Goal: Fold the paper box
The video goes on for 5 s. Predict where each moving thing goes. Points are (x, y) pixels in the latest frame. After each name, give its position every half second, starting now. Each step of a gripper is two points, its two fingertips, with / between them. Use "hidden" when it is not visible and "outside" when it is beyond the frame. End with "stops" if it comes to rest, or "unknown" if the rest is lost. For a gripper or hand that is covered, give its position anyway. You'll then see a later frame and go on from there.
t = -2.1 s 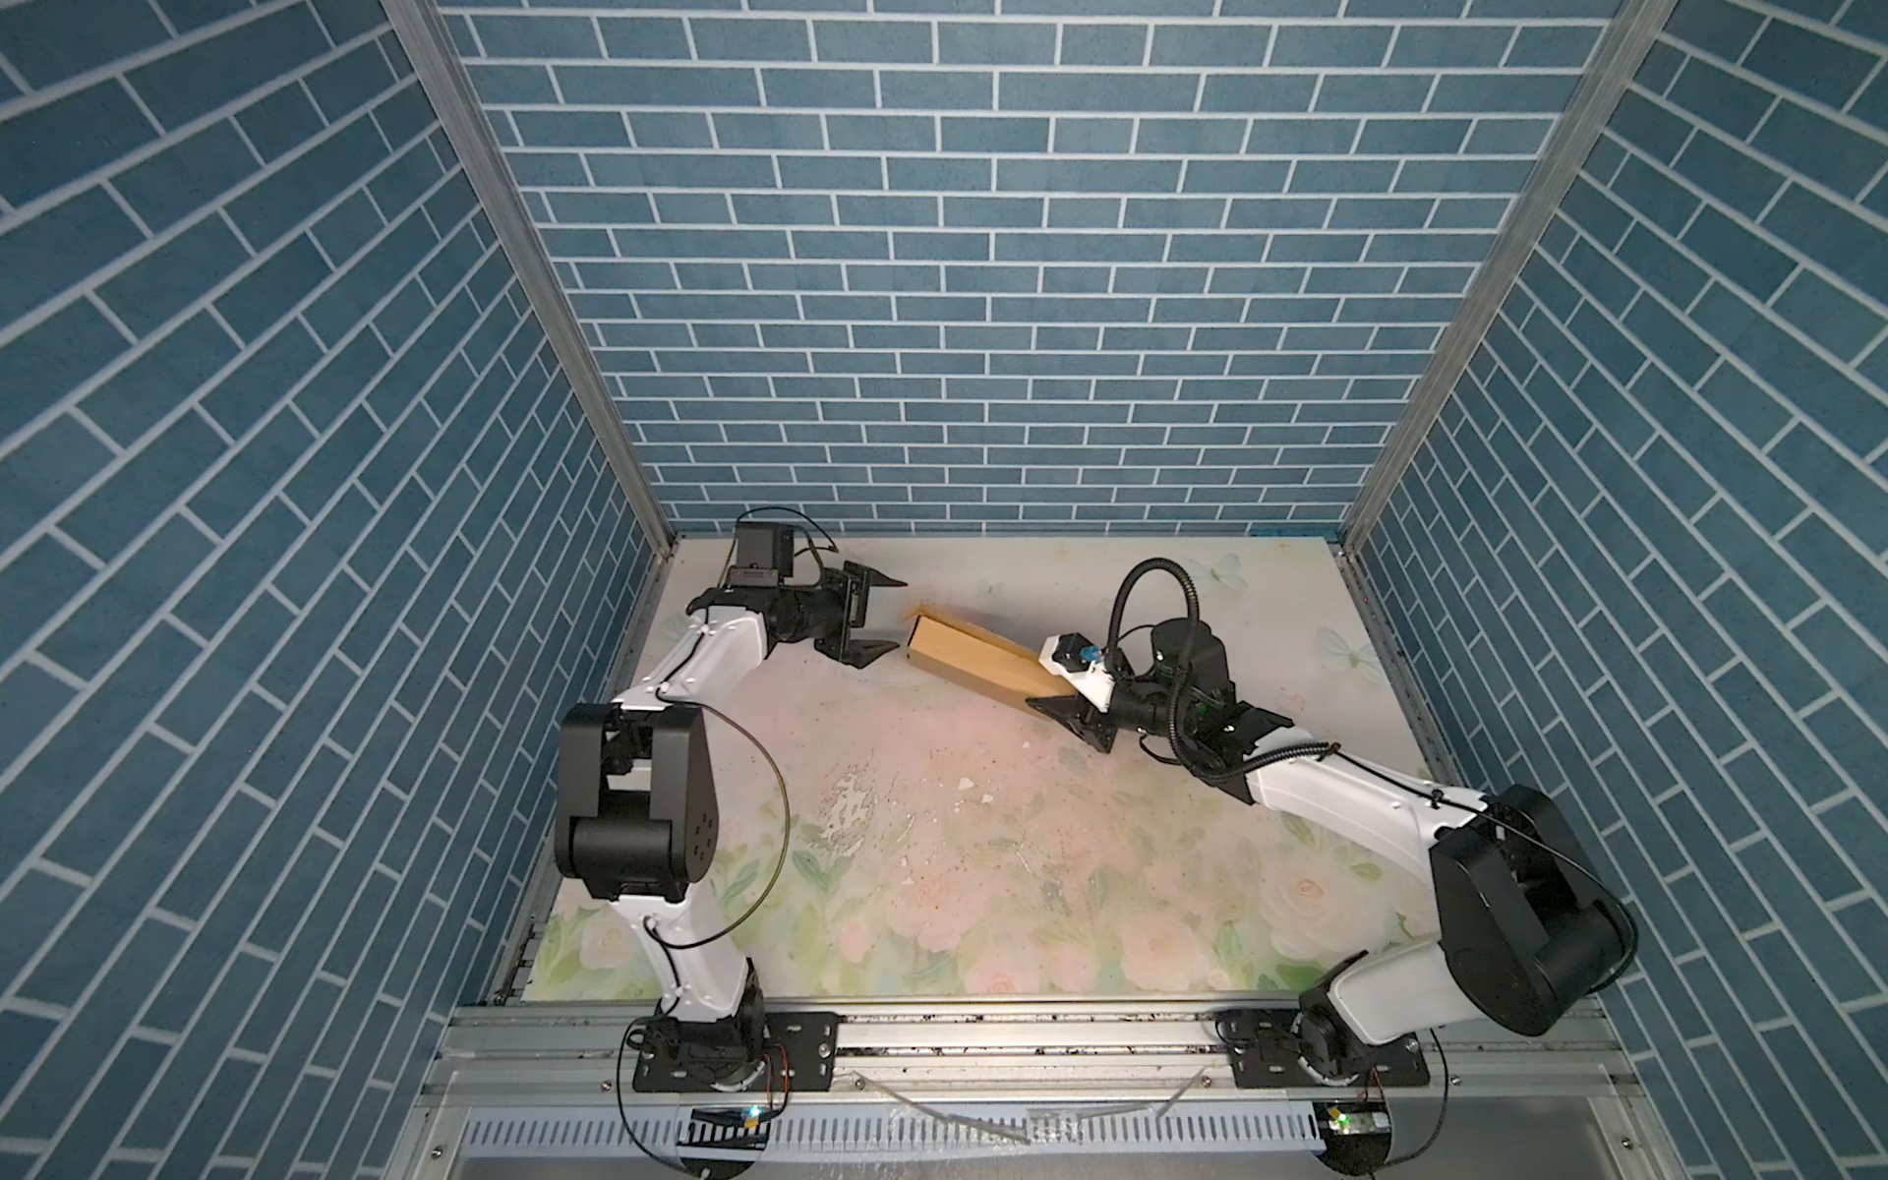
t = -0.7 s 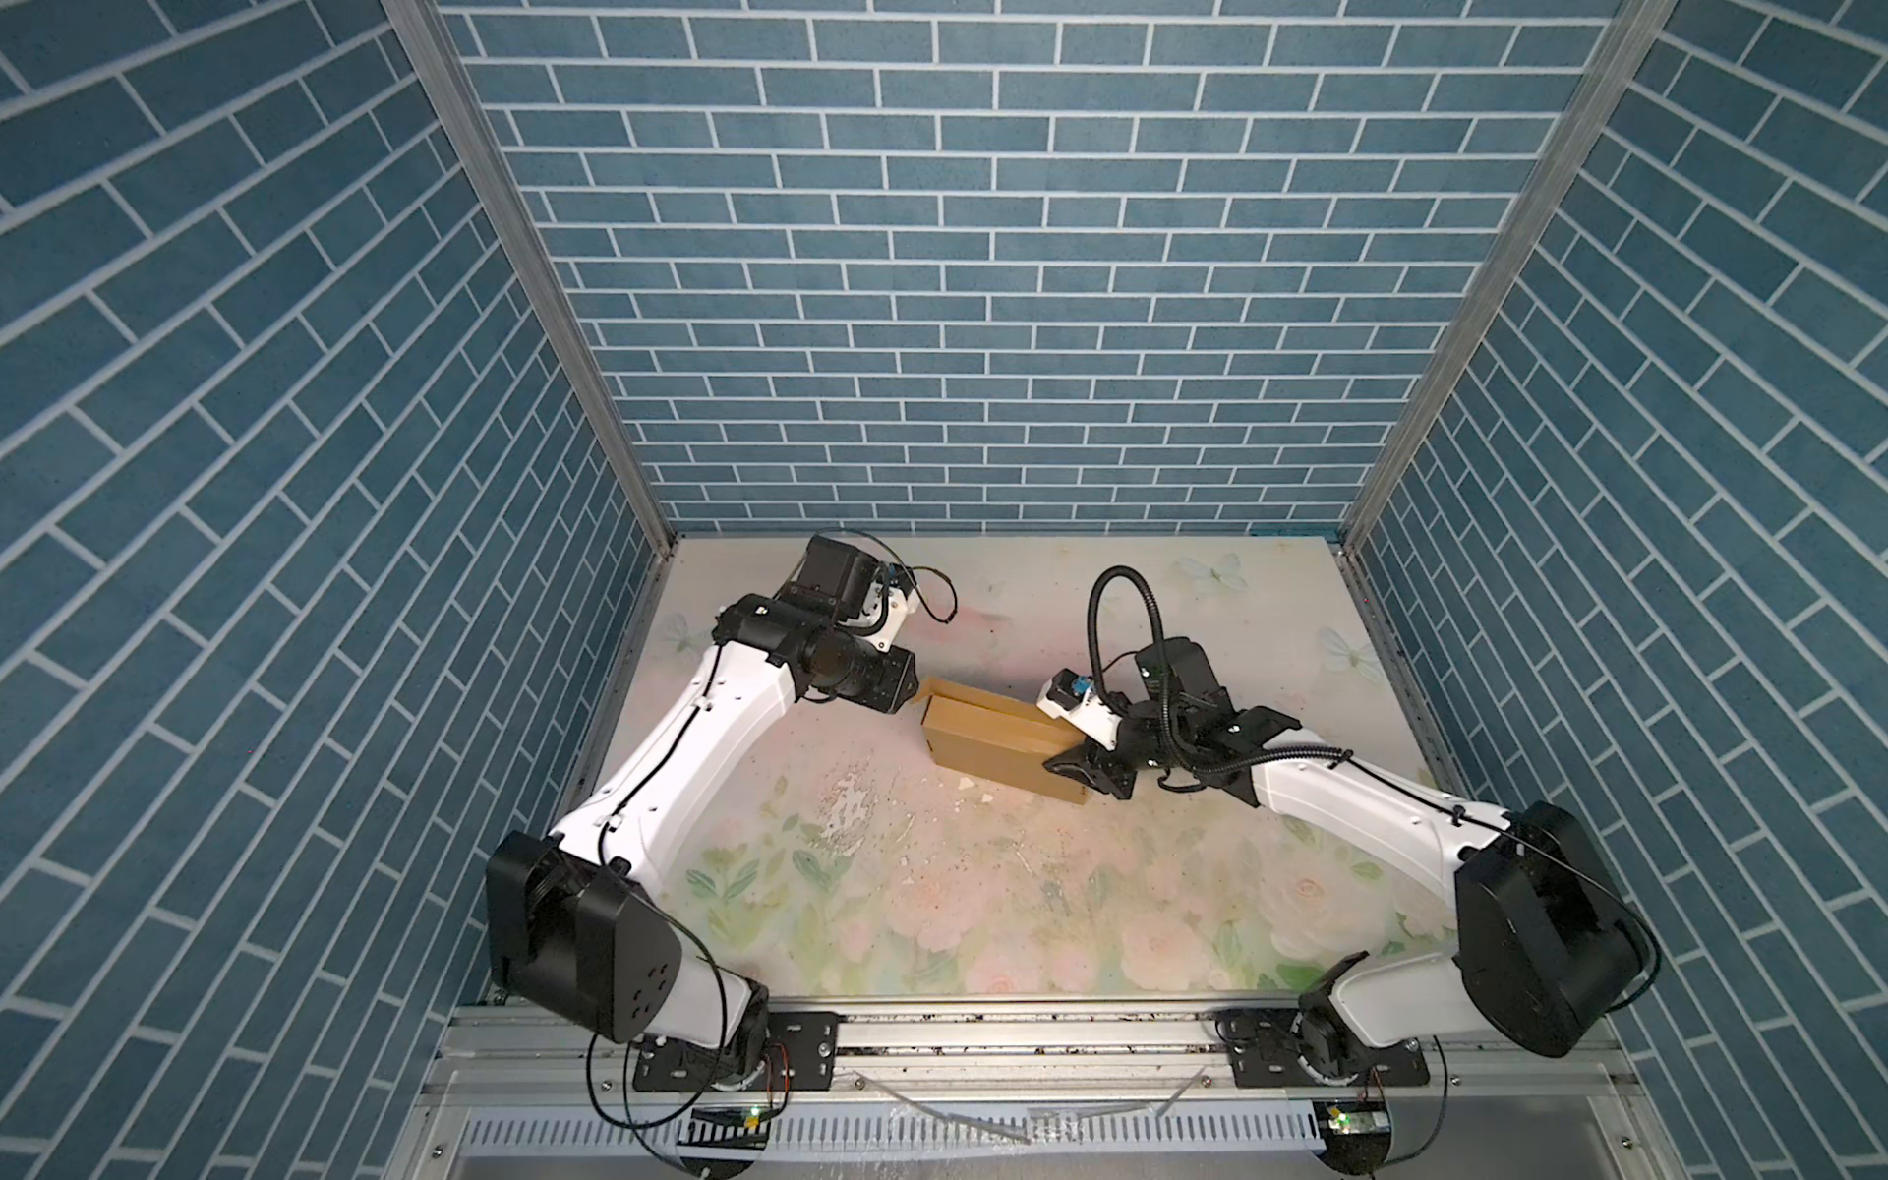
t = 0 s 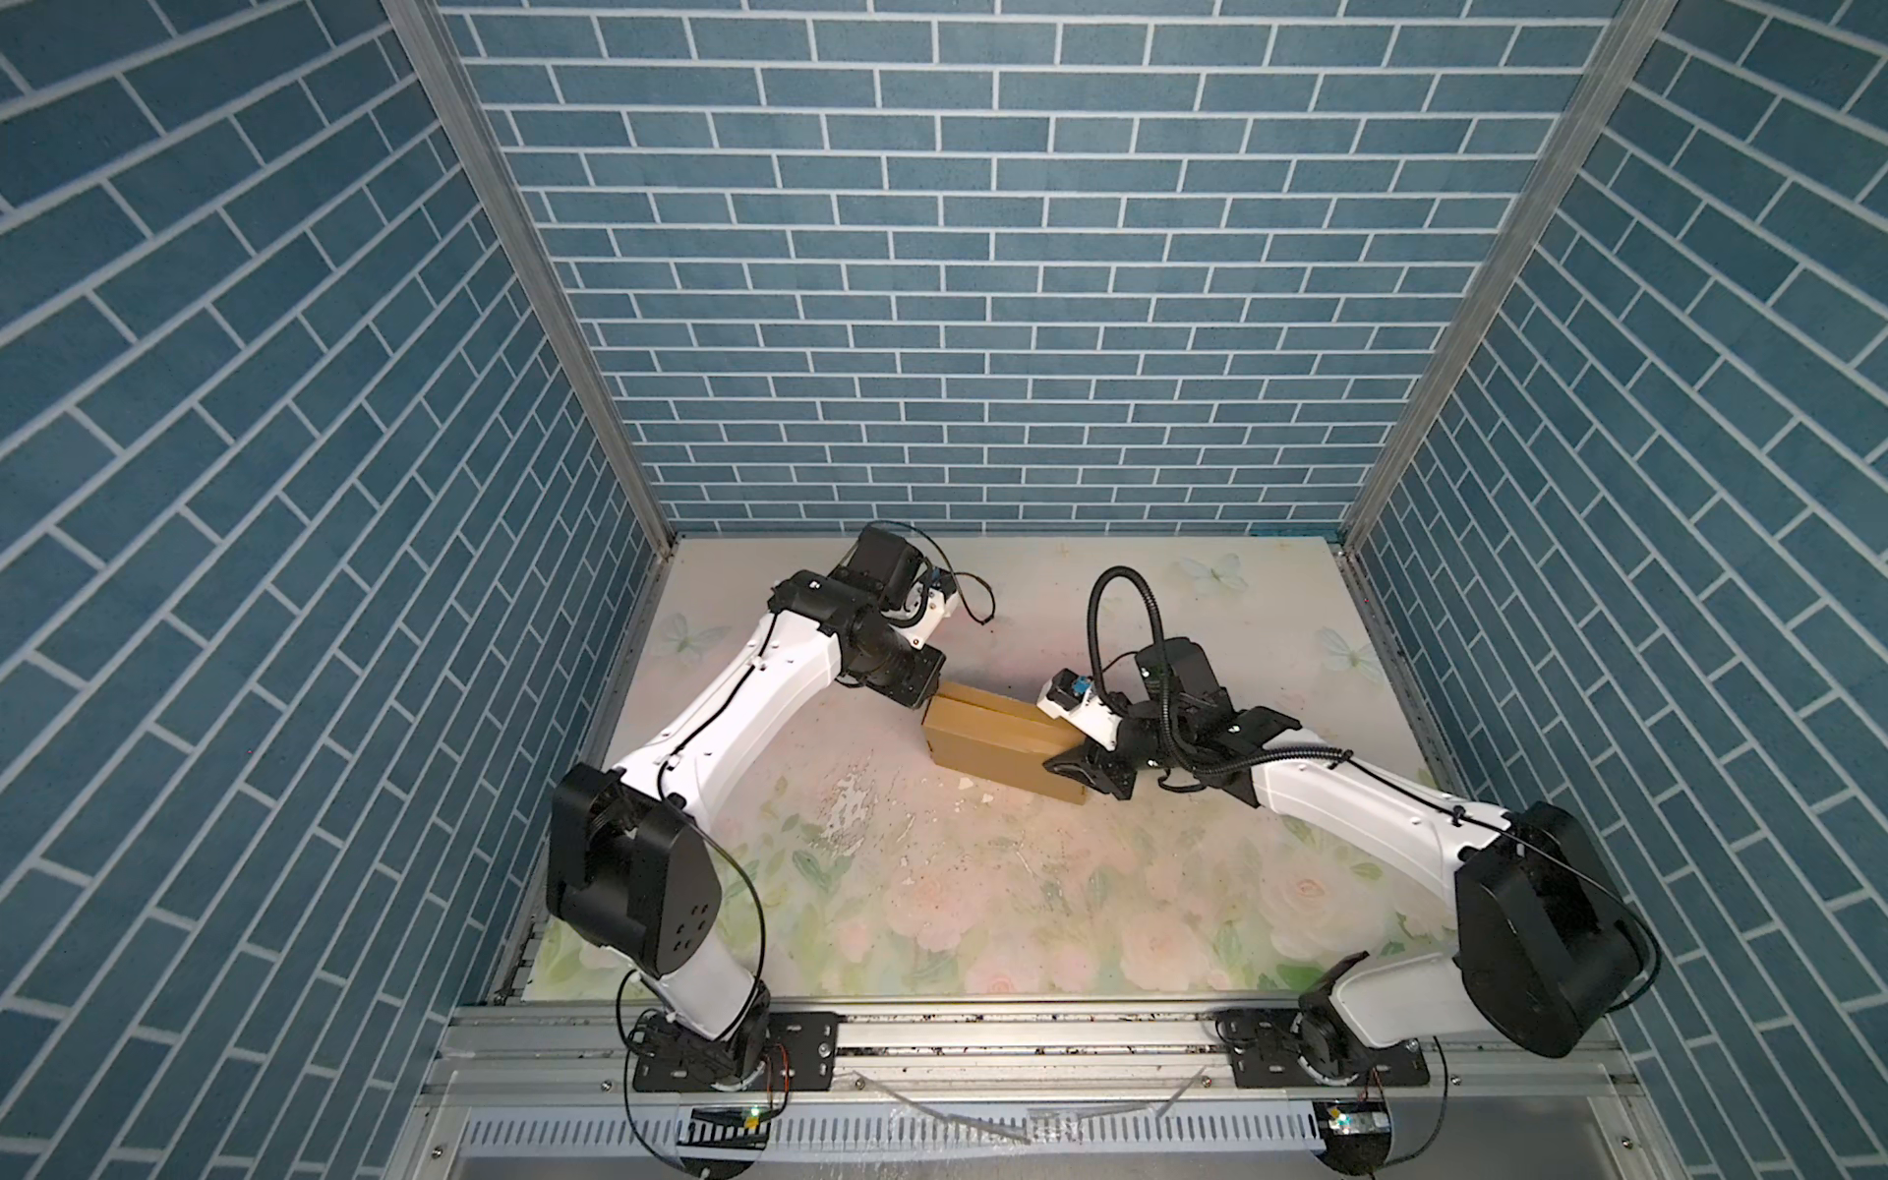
robot's right gripper: (1046, 767)/(1054, 741) (1045, 767)/(1054, 742) (1045, 768)/(1054, 742) (1045, 768)/(1054, 742) (1045, 768)/(1054, 743) (1047, 774)/(1059, 743) (1060, 772)/(1076, 735) (1103, 753)/(1124, 717) (1115, 757)/(1138, 724) (1099, 756)/(1121, 725) (1096, 758)/(1117, 727)

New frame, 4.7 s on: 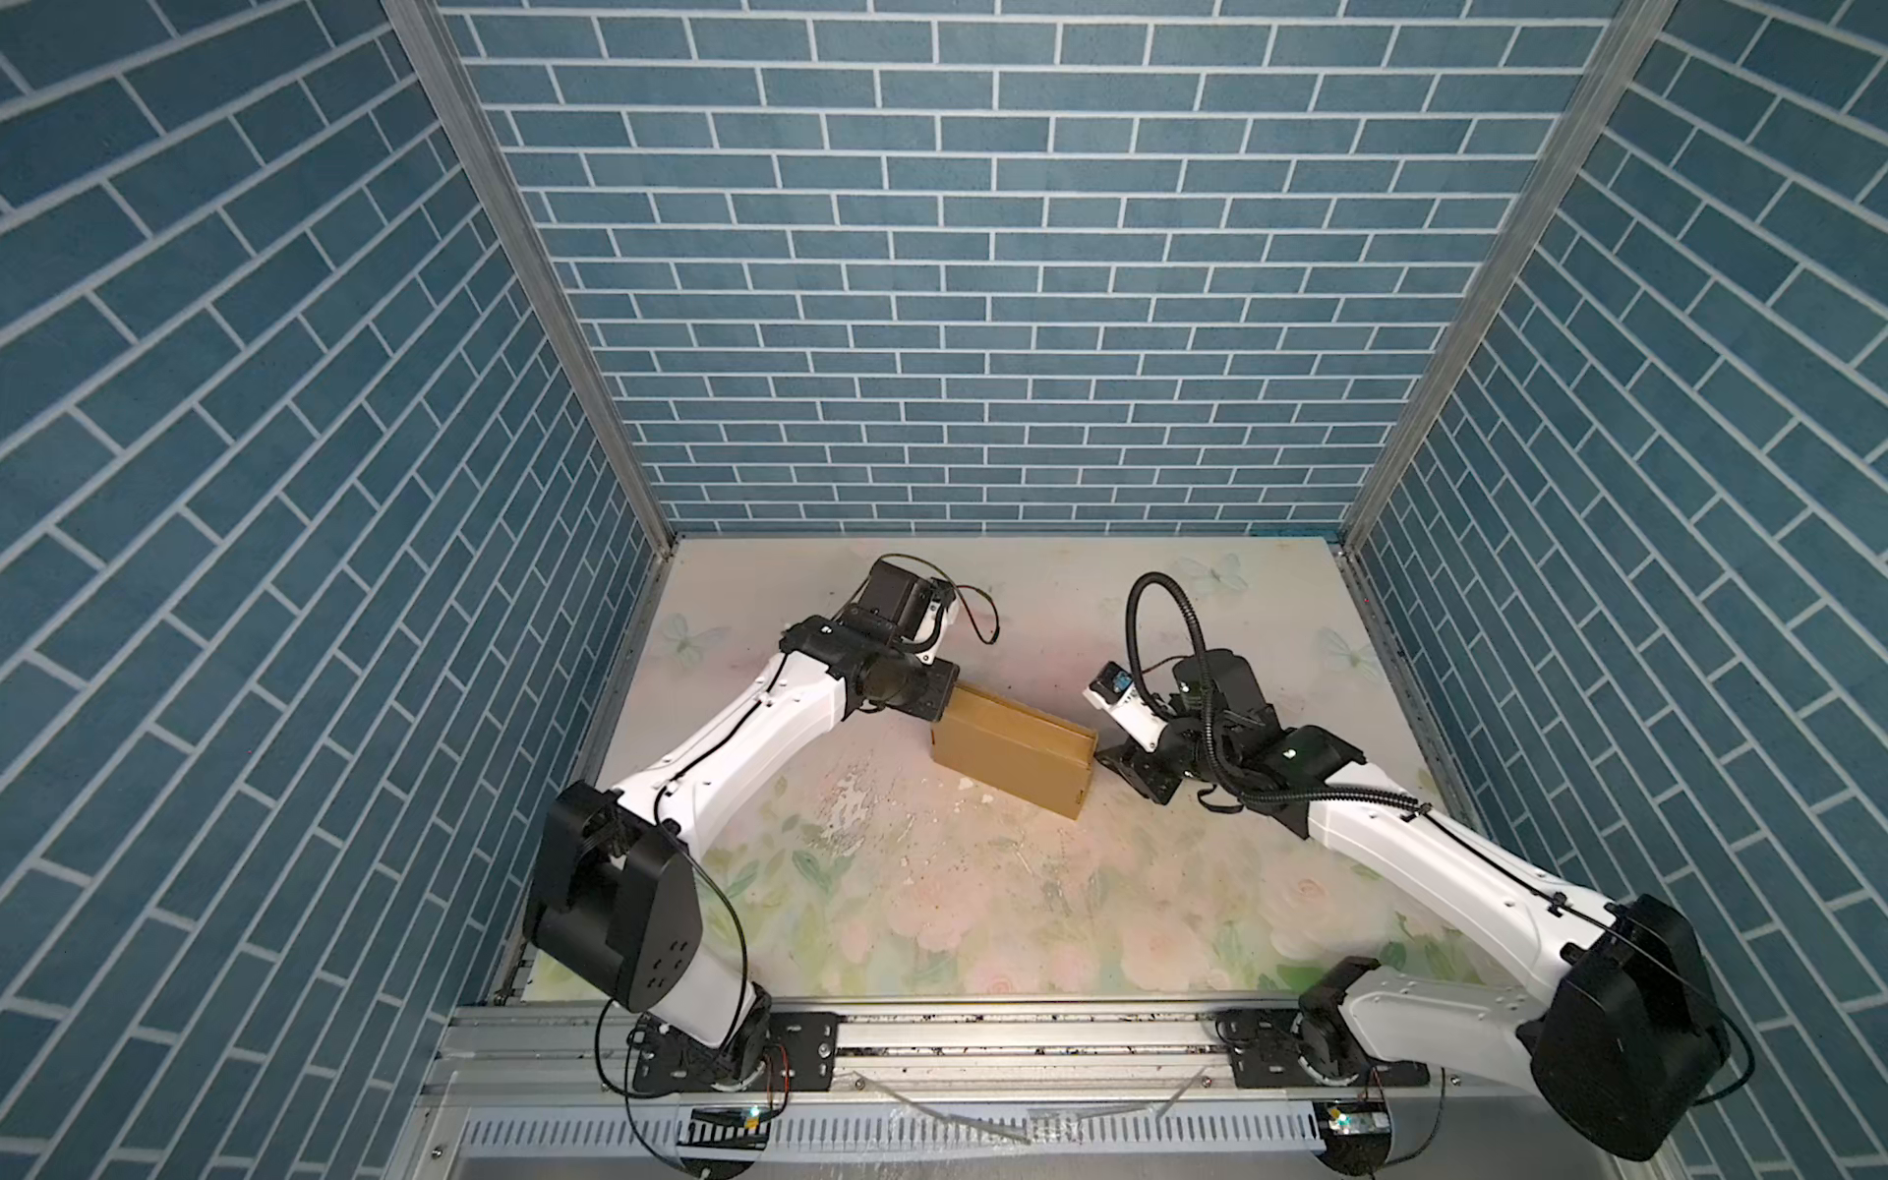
robot's left gripper: (939, 691)/(940, 692) (939, 691)/(940, 691) (940, 689)/(941, 690) (941, 689)/(942, 689) (941, 688)/(942, 689) (941, 688)/(943, 689) (934, 691)/(948, 695) (928, 688)/(957, 697) (902, 666)/(943, 671) (917, 653)/(953, 644) (923, 675)/(957, 666)
robot's right gripper: (1097, 757)/(1118, 727) (1100, 760)/(1121, 729) (1099, 771)/(1119, 731) (1077, 762)/(1094, 719) (1065, 772)/(1078, 730) (1061, 761)/(1070, 729) (1056, 756)/(1064, 729) stops

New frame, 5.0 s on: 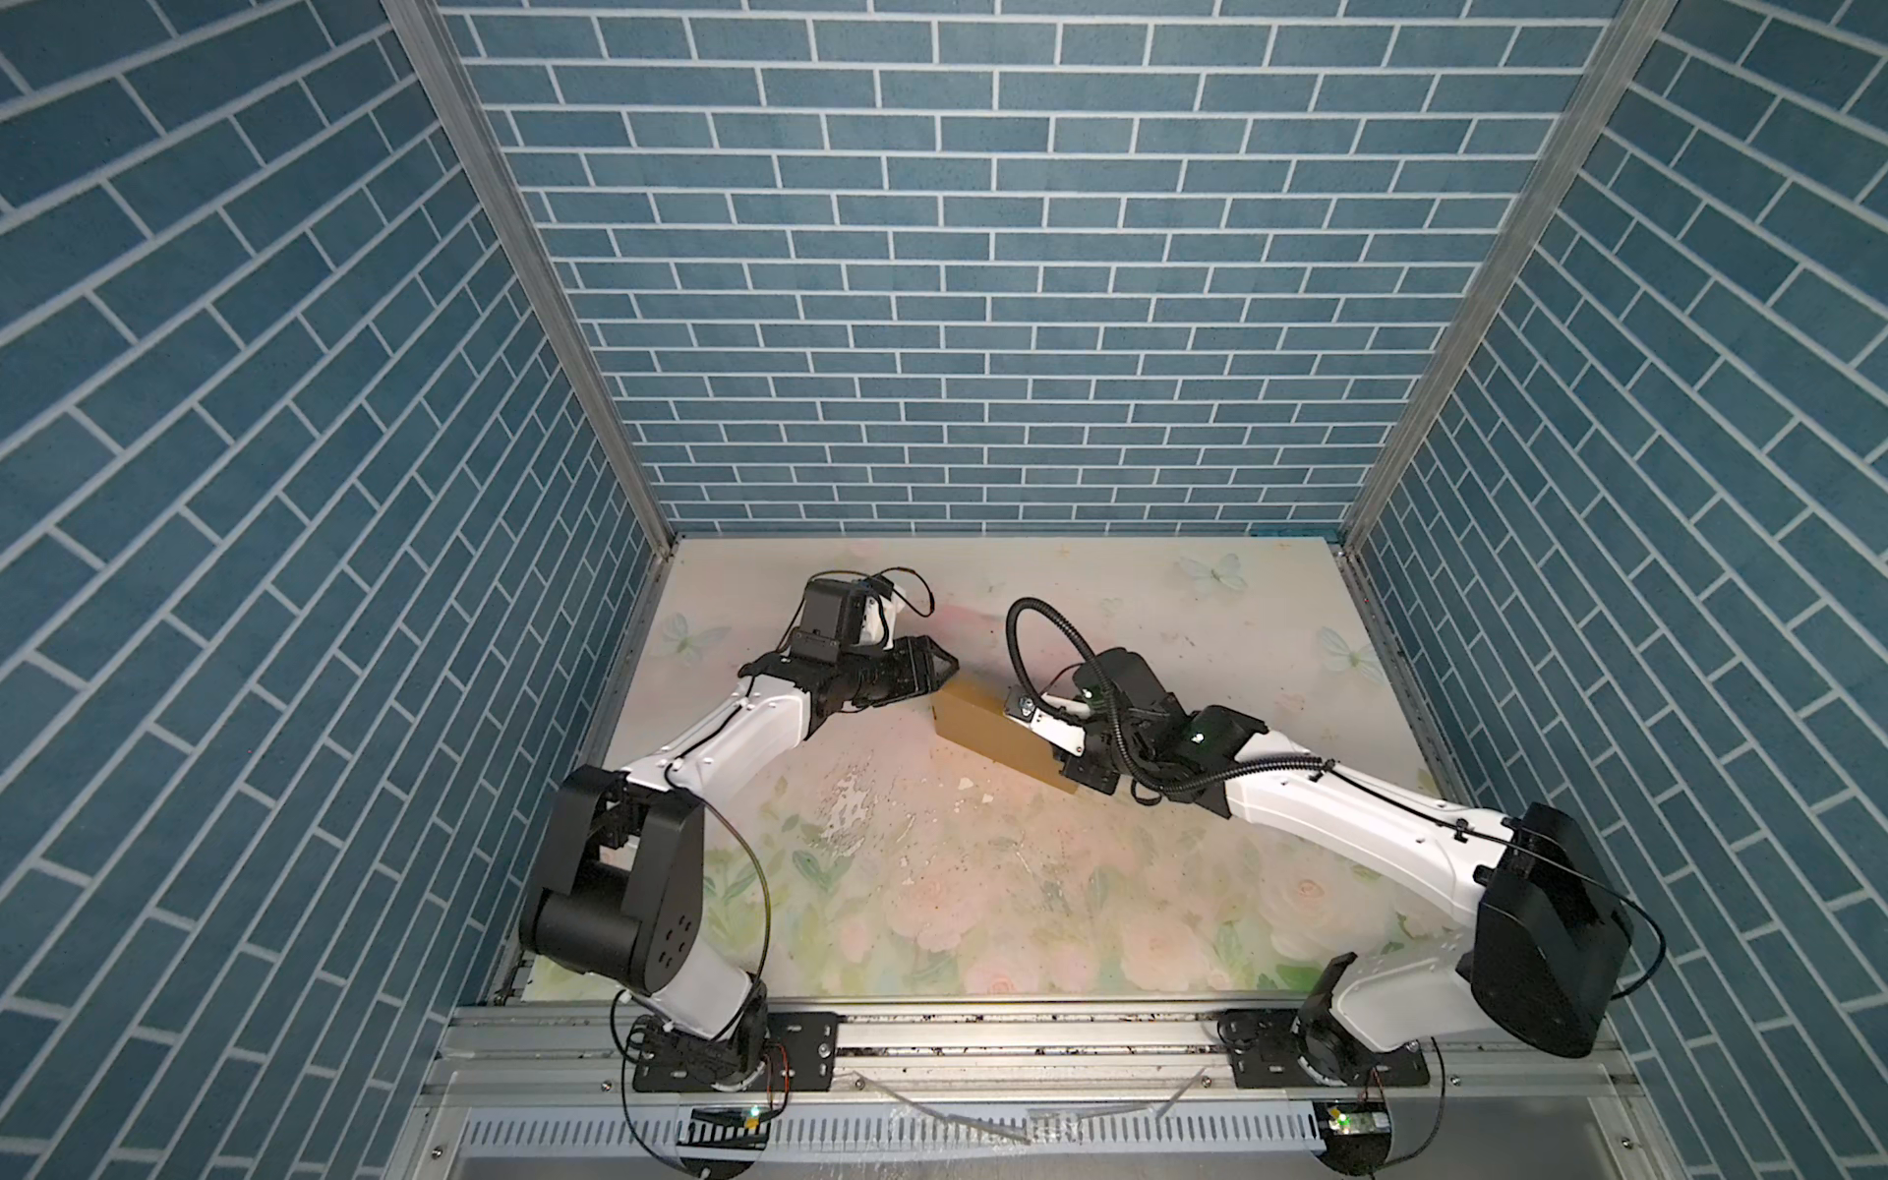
robot's left gripper: (923, 675)/(957, 666) (927, 675)/(959, 666) (926, 692)/(956, 682) (927, 681)/(957, 671) (934, 642)/(965, 632) (928, 634)/(962, 623) (914, 632)/(953, 623) (910, 659)/(949, 649) (905, 656)/(945, 646) (905, 670)/(944, 657) (907, 675)/(946, 661)
robot's right gripper: (1056, 742)/(1065, 719) (1055, 742)/(1066, 714) (1051, 748)/(1069, 706) (1055, 734)/(1073, 698) (1061, 730)/(1076, 701) (1055, 706)/(1070, 680) (1049, 689)/(1063, 663) (1045, 691)/(1065, 657) (1052, 673)/(1073, 637) (1050, 689)/(1066, 652) (1037, 706)/(1048, 672)

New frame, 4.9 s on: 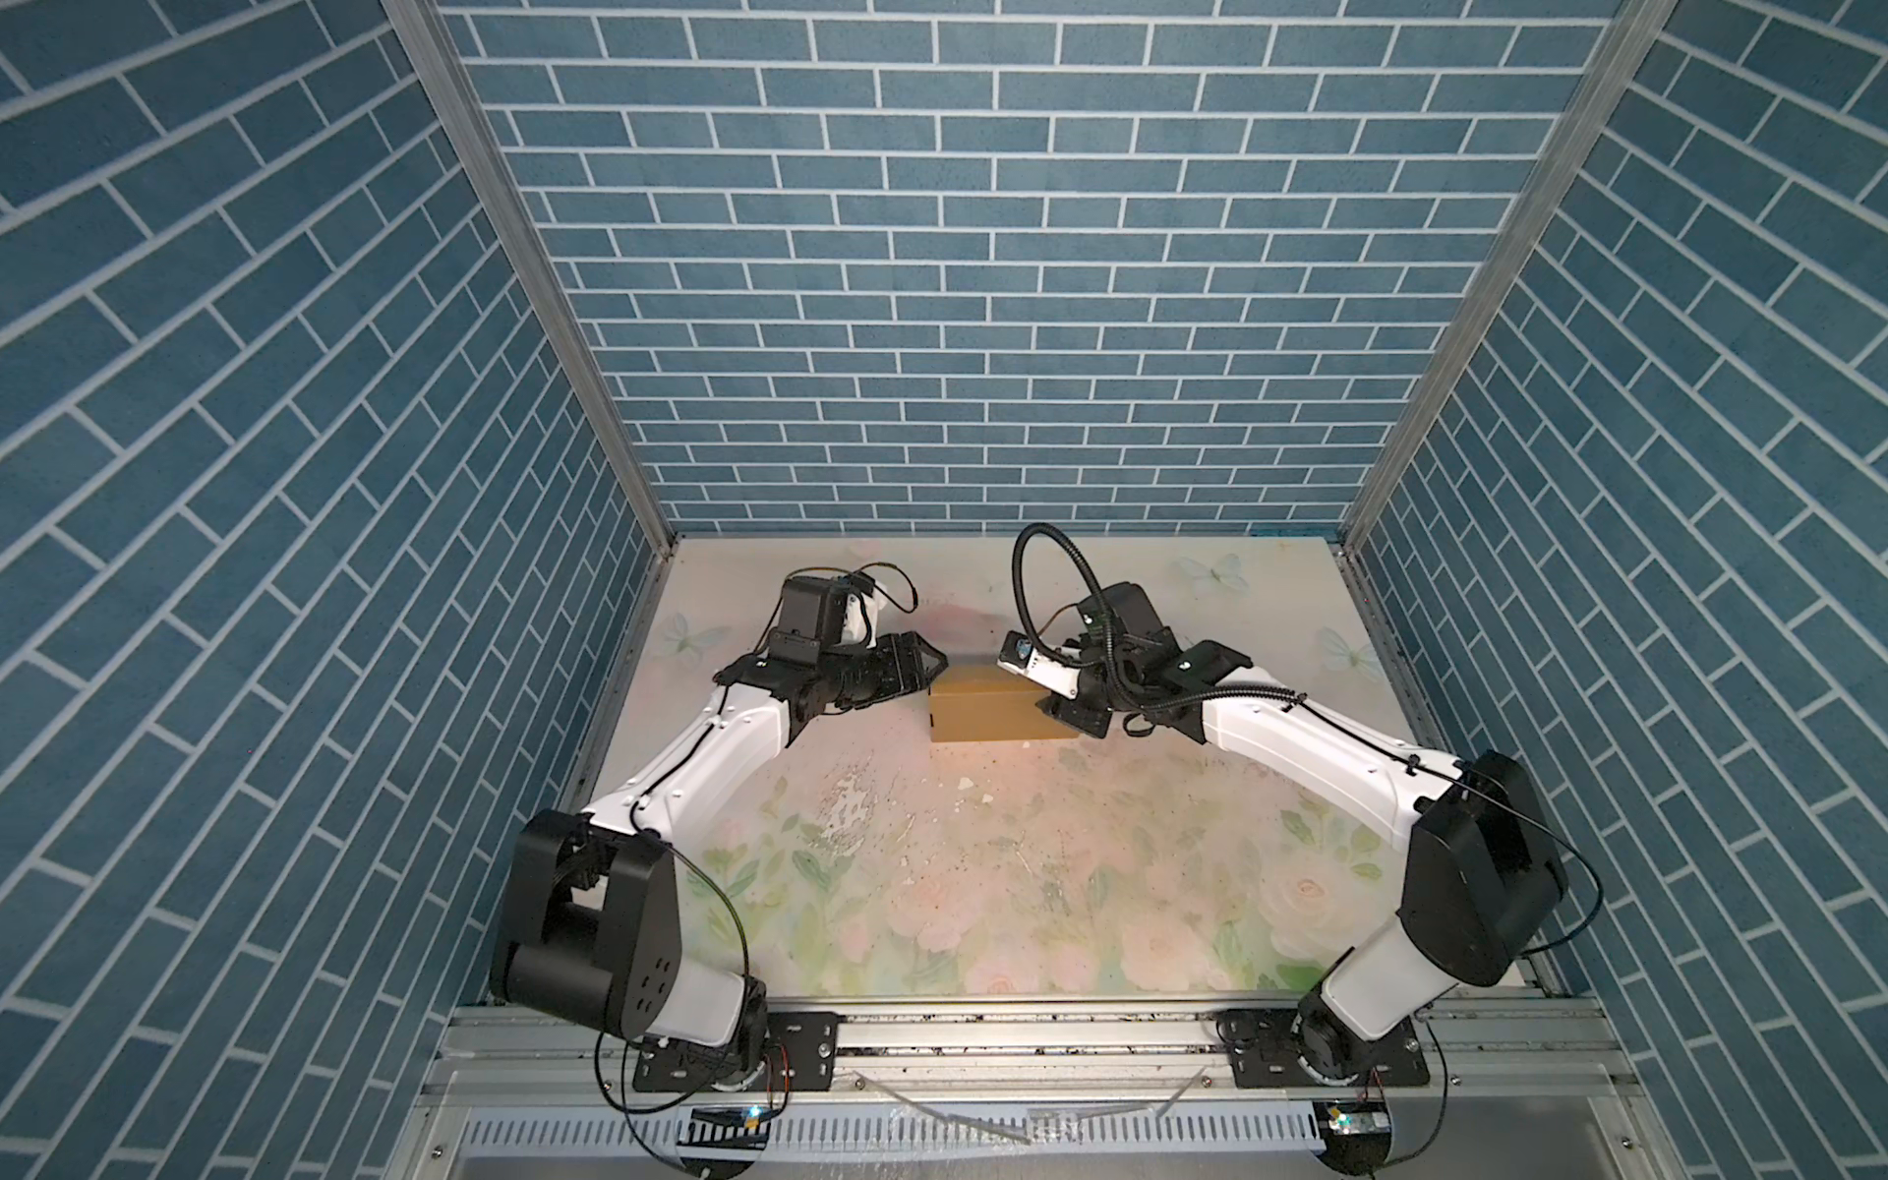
robot's left gripper: (907, 674)/(946, 661) (910, 676)/(948, 662) (912, 692)/(949, 679) (912, 720)/(947, 705) (915, 679)/(949, 666) stops
robot's right gripper: (1039, 706)/(1050, 671) (1035, 695)/(1044, 668) (1033, 692)/(1041, 667) (1032, 692)/(1041, 668) (1032, 693)/(1041, 668) (1032, 693)/(1041, 668) (1040, 691)/(1058, 656) (1064, 637)/(1091, 620) (1065, 641)/(1086, 642) (1068, 664)/(1087, 670) (1069, 669)/(1080, 673)

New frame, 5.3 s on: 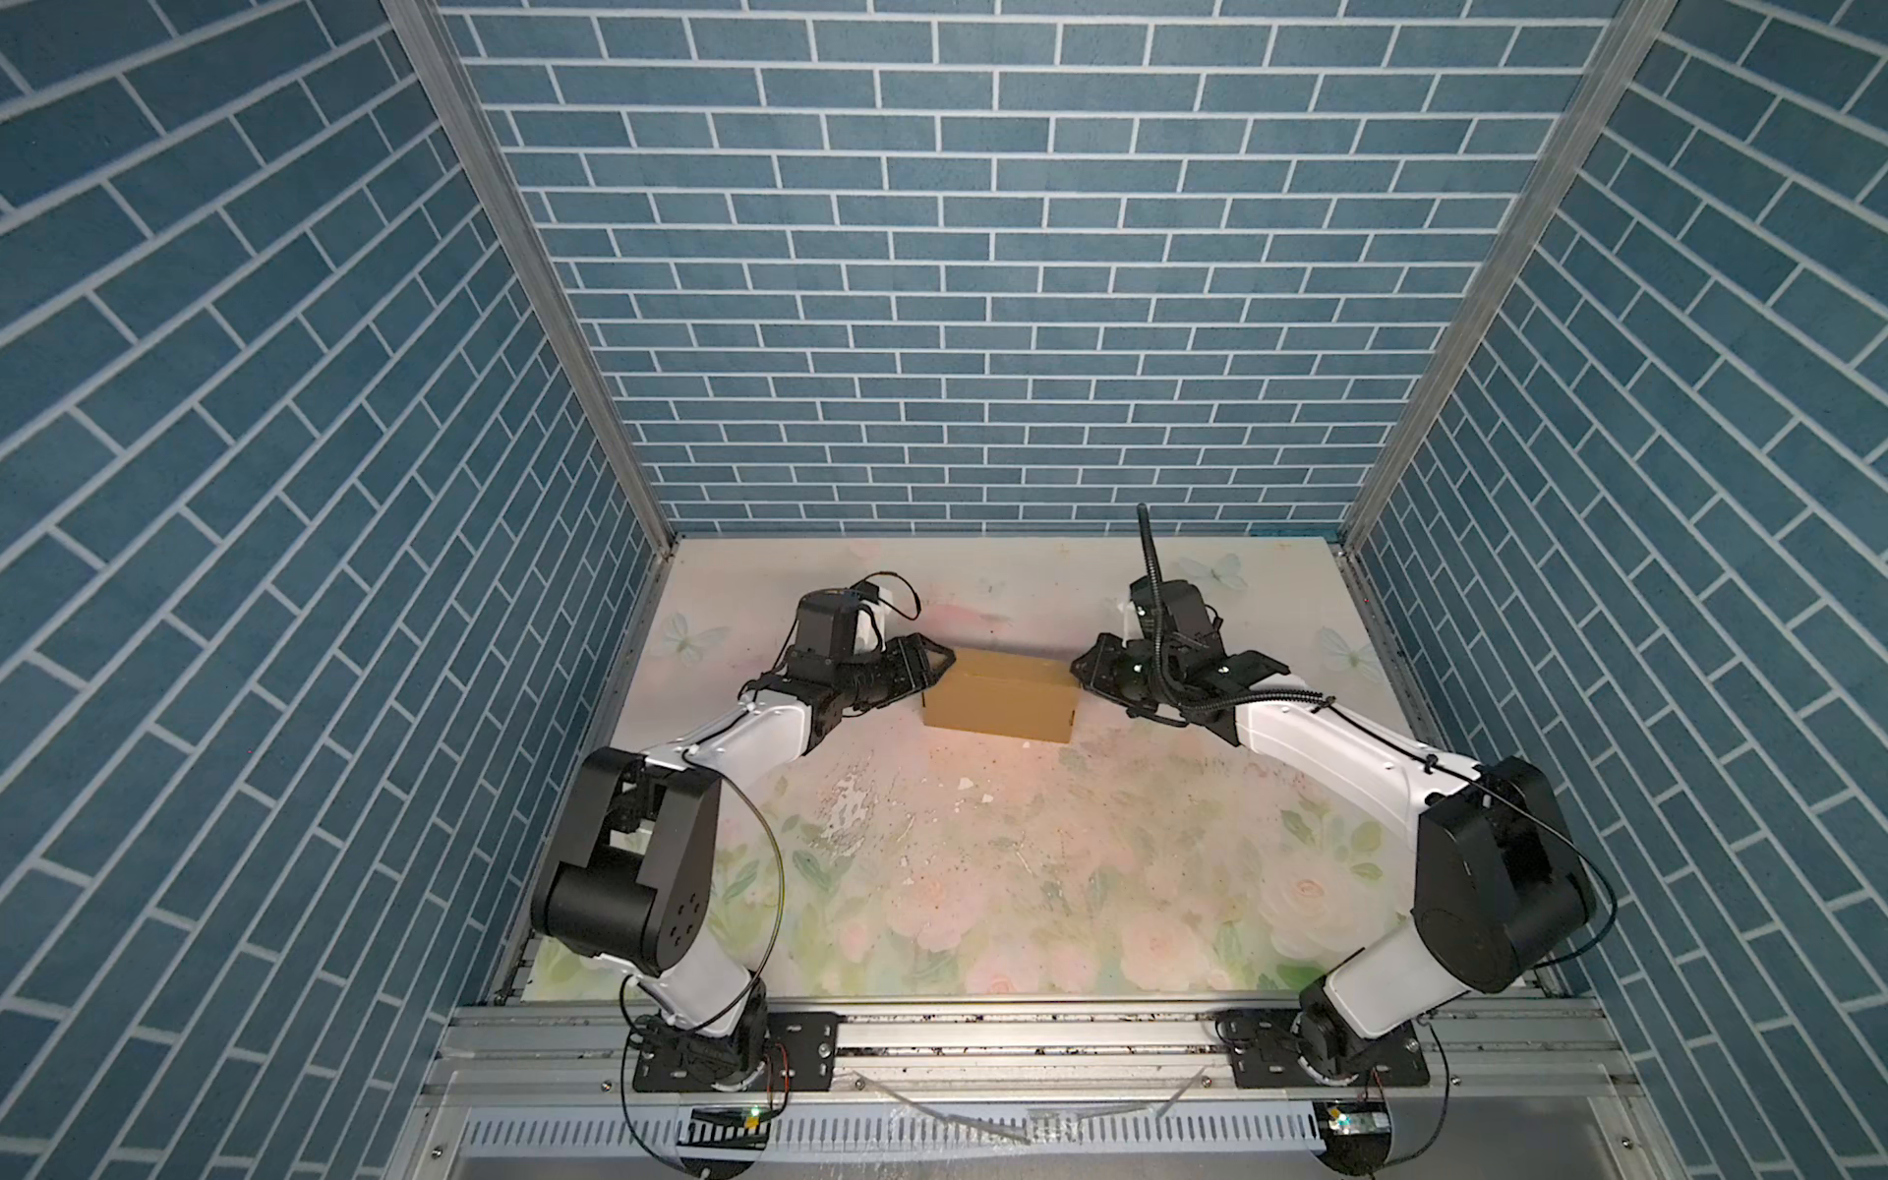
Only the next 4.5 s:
brown cardboard box: (1000, 696) (1002, 704) (1006, 744) (1008, 782) (1006, 799) stops
robot's left gripper: (923, 673)/(954, 658) (923, 692)/(956, 678) (917, 727)/(954, 712) (855, 693)/(918, 674) (755, 676)/(834, 656) (651, 755)/(737, 719) (659, 768)/(739, 735) (692, 714)/(769, 697) (722, 699)/(796, 692) (721, 698)/(795, 691)
robot's right gripper: (1071, 668)/(1079, 672) (1074, 675)/(1083, 678) (1084, 704)/(1097, 707) (1101, 695)/(1132, 701) (1150, 693)/(1225, 699) (1186, 719)/(1264, 729) (1242, 725)/(1328, 743) (1256, 711)/(1343, 726) (1252, 705)/(1333, 712) (1250, 711)/(1326, 716)

